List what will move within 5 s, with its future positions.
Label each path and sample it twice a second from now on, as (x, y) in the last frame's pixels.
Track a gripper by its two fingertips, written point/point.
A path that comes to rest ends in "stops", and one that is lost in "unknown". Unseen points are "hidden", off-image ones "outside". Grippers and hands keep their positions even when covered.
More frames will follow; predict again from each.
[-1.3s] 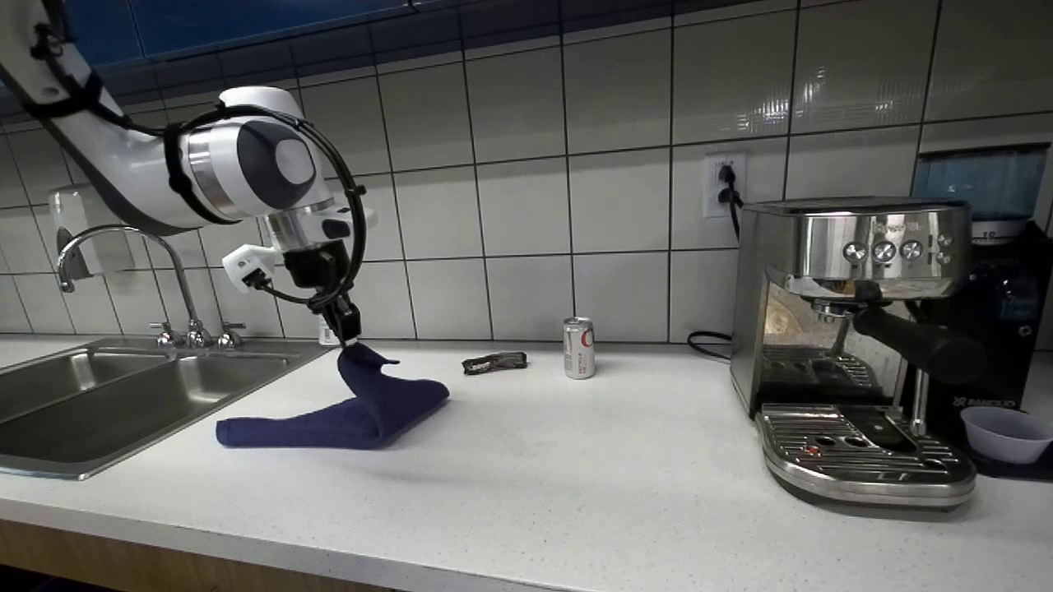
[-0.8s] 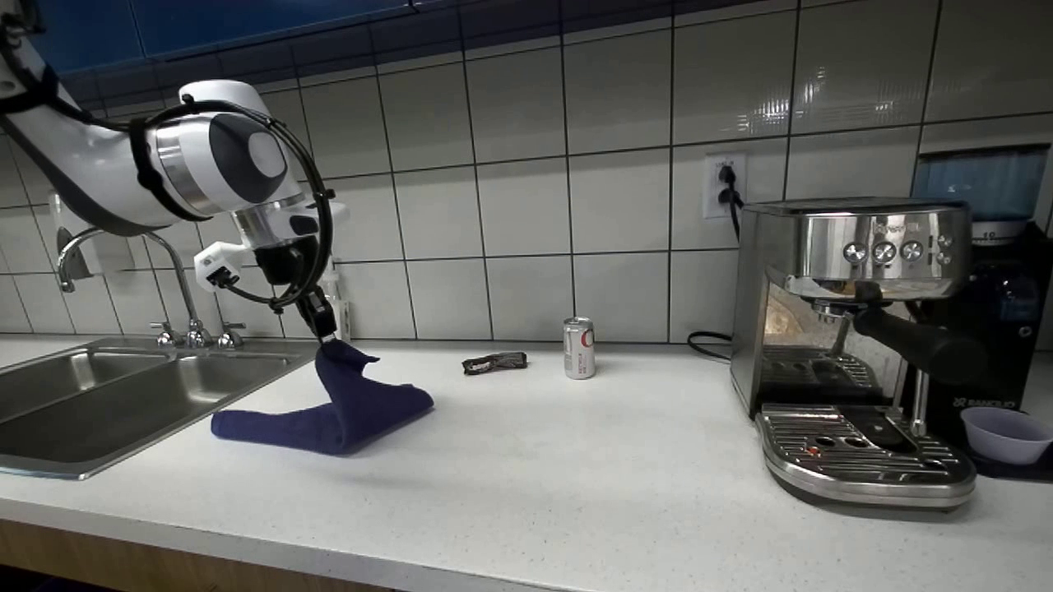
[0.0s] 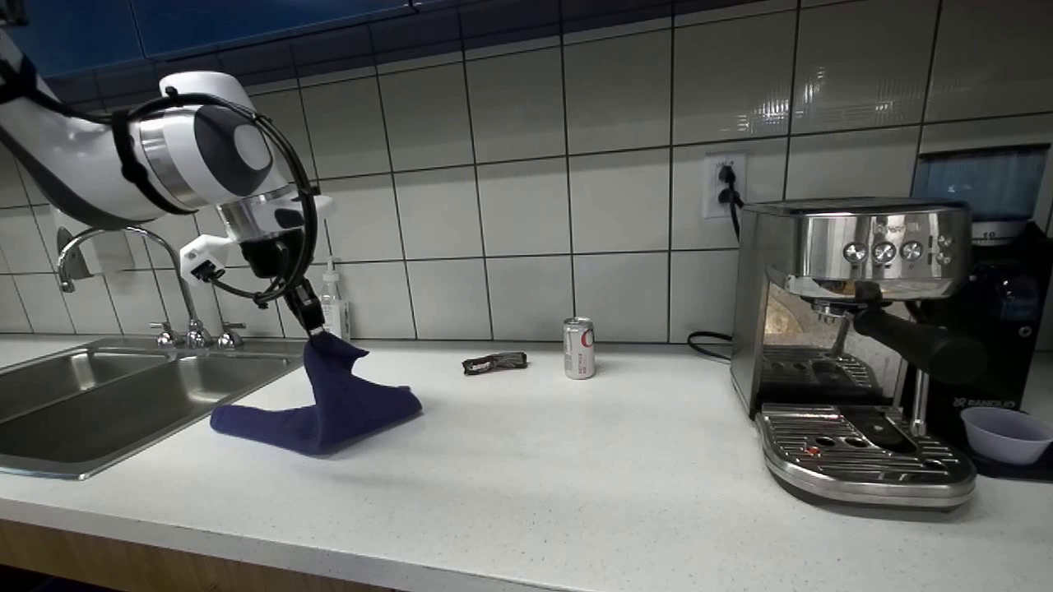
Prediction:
dark blue towel: (329, 408) (327, 404) (326, 400) (321, 394) (316, 391) (308, 396) (299, 401) (295, 404) (291, 408) (294, 415) (296, 423)
gripper: (323, 346)/(322, 345) (323, 333)/(323, 333) (317, 324)/(316, 323) (300, 313)/(299, 313) (282, 313)/(281, 312) (258, 318)/(257, 317) (241, 338)/(239, 337) (230, 352)/(228, 351) (214, 362)/(213, 362) (211, 366)/(209, 365) (224, 369)/(205, 361)

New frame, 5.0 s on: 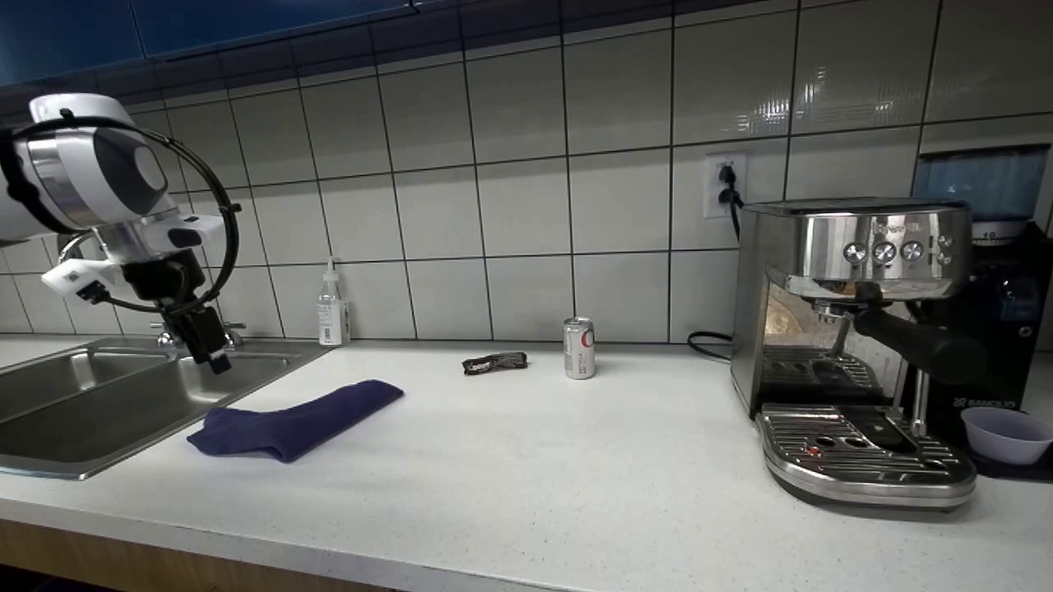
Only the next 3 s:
gripper: (224, 369)/(205, 361) (247, 366)/(221, 354) (278, 367)/(253, 355) (317, 367)/(289, 358) (361, 365)/(326, 358) (405, 369)/(363, 360) (446, 375)/(399, 364)

